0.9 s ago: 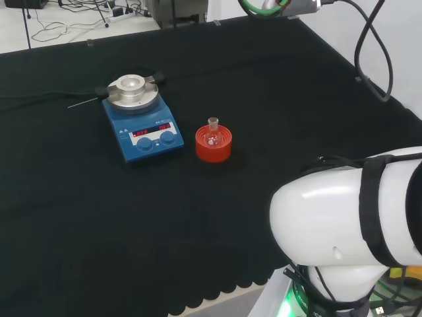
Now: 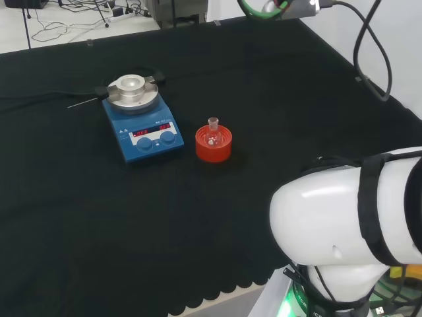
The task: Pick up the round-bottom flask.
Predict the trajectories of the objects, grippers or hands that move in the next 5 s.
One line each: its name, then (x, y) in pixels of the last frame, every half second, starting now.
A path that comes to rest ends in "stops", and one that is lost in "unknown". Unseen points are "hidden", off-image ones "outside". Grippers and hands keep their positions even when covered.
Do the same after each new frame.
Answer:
robot's hand: outside outside (248, 22) (243, 59) (238, 90) (228, 99) (221, 110) (217, 117) (215, 121) (214, 123) (213, 124)

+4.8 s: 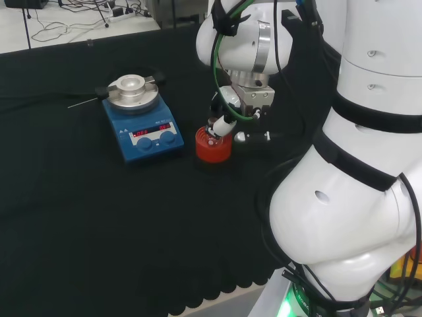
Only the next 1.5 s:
clear glass round-bottom flask: (213, 133) (213, 126) (213, 119) (213, 114)

